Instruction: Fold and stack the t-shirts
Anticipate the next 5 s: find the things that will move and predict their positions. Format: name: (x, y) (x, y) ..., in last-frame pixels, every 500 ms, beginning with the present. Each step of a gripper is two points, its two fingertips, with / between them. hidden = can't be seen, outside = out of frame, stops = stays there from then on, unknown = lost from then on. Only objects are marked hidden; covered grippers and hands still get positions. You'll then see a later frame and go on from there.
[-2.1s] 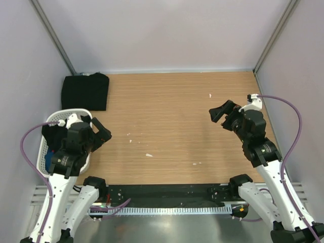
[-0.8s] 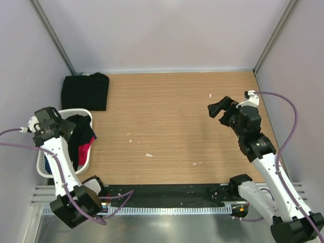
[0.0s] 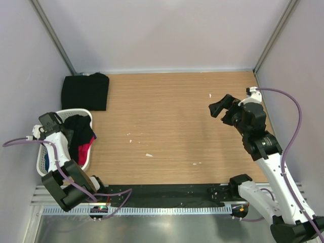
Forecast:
black t-shirt with blue emblem: (70, 135) (70, 130) (79, 108) (141, 115) (155, 134) (163, 135) (175, 143) (176, 143) (179, 143) (181, 134) (171, 117)
robot's left gripper: (68, 146)/(70, 138) (62, 129)/(62, 129) (87, 54)/(87, 53) (175, 110)/(175, 110) (159, 162)/(159, 162) (210, 158)/(210, 158) (173, 140)/(192, 144) (132, 135)/(148, 129) (142, 140)/(154, 136) (176, 152)/(176, 152) (154, 127)/(154, 127)
robot's right gripper: (210, 105)/(226, 111) (215, 106)/(232, 112) (230, 102)/(248, 111) (245, 118)/(263, 131) (222, 128)/(239, 136) (234, 118)/(251, 129) (221, 120)/(239, 127) (205, 139)/(220, 146) (203, 140)/(215, 145) (210, 128)/(210, 128) (208, 79)/(208, 79)

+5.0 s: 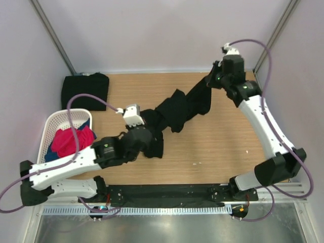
black t-shirt with blue emblem: (170, 116) (191, 129) (193, 138) (192, 138) (192, 137) (190, 136) (189, 135) (189, 133) (189, 131) (185, 135) (183, 136)
robot's left gripper: (154, 127)/(154, 127) (149, 140)/(160, 142) (133, 150)/(151, 146) (127, 152)/(143, 144) (130, 150)/(147, 145) (130, 151)/(147, 146) (131, 150)/(147, 146) (145, 134)/(145, 134) (132, 116)/(142, 114) (141, 147)/(153, 143) (159, 157)/(168, 155)
robot's right gripper: (208, 79)/(208, 79) (217, 89)/(217, 89) (198, 106)/(215, 107) (179, 125)/(193, 125) (176, 125)/(189, 126) (178, 123)/(183, 123) (184, 120)/(184, 120) (195, 130)/(195, 130) (180, 146)/(186, 146) (182, 144)/(196, 146) (186, 136)/(201, 138)

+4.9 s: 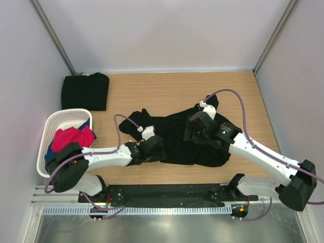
black t-shirt with blue emblem: (183, 136) (183, 136) (173, 137) (172, 138) (172, 142) (172, 142) (172, 142) (173, 142) (173, 142) (173, 146) (172, 147)
robot's left gripper: (155, 157)/(165, 155) (166, 159)/(166, 159) (131, 161)/(131, 161) (137, 171)/(137, 171) (160, 177)/(160, 177) (137, 145)/(155, 143) (131, 128)/(144, 124) (134, 136)/(138, 134) (140, 145)/(140, 145) (144, 171)/(149, 169) (126, 137)/(140, 128)
robot's right gripper: (185, 136)/(200, 138) (189, 136)/(204, 138) (185, 138)/(200, 140) (181, 135)/(195, 137) (178, 134)/(192, 136) (194, 132)/(208, 135) (205, 139)/(219, 144) (205, 138)/(218, 143) (205, 137)/(218, 142) (203, 130)/(217, 135) (192, 121)/(208, 125)

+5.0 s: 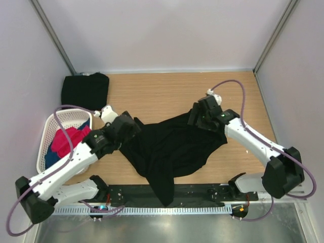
black t-shirt with blue emblem: (172, 147) (171, 148) (171, 153) (172, 160) (173, 164) (173, 163) (173, 163) (171, 159) (168, 147) (164, 136) (163, 155)
robot's left gripper: (125, 136)/(138, 126) (130, 139)/(139, 135) (131, 161)/(136, 159) (129, 164)/(141, 160) (123, 137)/(134, 132) (130, 141)/(138, 138) (134, 140)/(134, 140) (134, 120)/(134, 120) (130, 99)/(130, 98) (116, 97)/(116, 97) (115, 135)/(115, 135)
robot's right gripper: (190, 122)/(205, 126) (170, 150)/(185, 150) (179, 157)/(195, 159) (185, 143)/(202, 146) (193, 119)/(210, 124) (204, 121)/(220, 126) (200, 112)/(216, 117) (199, 111)/(203, 112) (202, 88)/(203, 88) (213, 76)/(214, 76) (181, 143)/(182, 143)

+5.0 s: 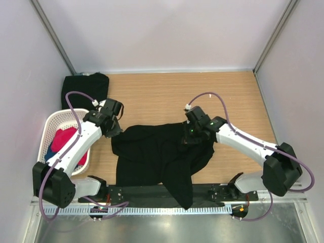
black t-shirt with blue emblem: (163, 155) (163, 155) (163, 155) (163, 155) (160, 148) (153, 128) (153, 145) (153, 149) stops
robot's left gripper: (115, 134)/(115, 134) (115, 136)/(115, 136) (115, 137)/(115, 137) (115, 136)/(115, 136) (111, 117)/(111, 117) (93, 79)/(93, 79) (106, 142)/(106, 142) (109, 147)/(109, 147) (112, 141)/(112, 141) (114, 142)/(114, 142) (115, 142)/(115, 142)
robot's right gripper: (183, 143)/(183, 143) (176, 130)/(192, 129) (172, 141)/(183, 138) (171, 142)/(177, 141) (170, 111)/(171, 111) (204, 51)/(205, 51) (184, 150)/(184, 150) (172, 155)/(186, 148) (187, 147)/(200, 145) (188, 167)/(200, 169) (185, 172)/(195, 173)

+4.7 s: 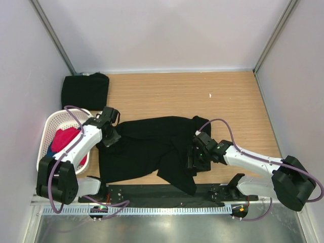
black t-shirt with blue emblem: (153, 149) (153, 149) (153, 149) (153, 149) (153, 149) (152, 145) (150, 136) (149, 111) (163, 98) (173, 113) (169, 131)
robot's left gripper: (115, 144)/(115, 144) (115, 143)/(115, 143) (115, 142)/(115, 142) (115, 143)/(115, 143) (115, 143)/(115, 143) (115, 129)/(115, 129) (108, 87)/(108, 87) (92, 67)/(92, 67) (80, 55)/(80, 55) (16, 97)/(16, 97) (90, 65)/(90, 65)
robot's right gripper: (185, 169)/(196, 171) (189, 173)/(196, 174) (193, 171)/(197, 172) (193, 171)/(200, 172) (192, 172)/(196, 172) (193, 158)/(194, 158) (195, 78)/(195, 78) (214, 38)/(214, 38) (260, 27)/(260, 27) (322, 40)/(323, 40) (264, 44)/(265, 44)

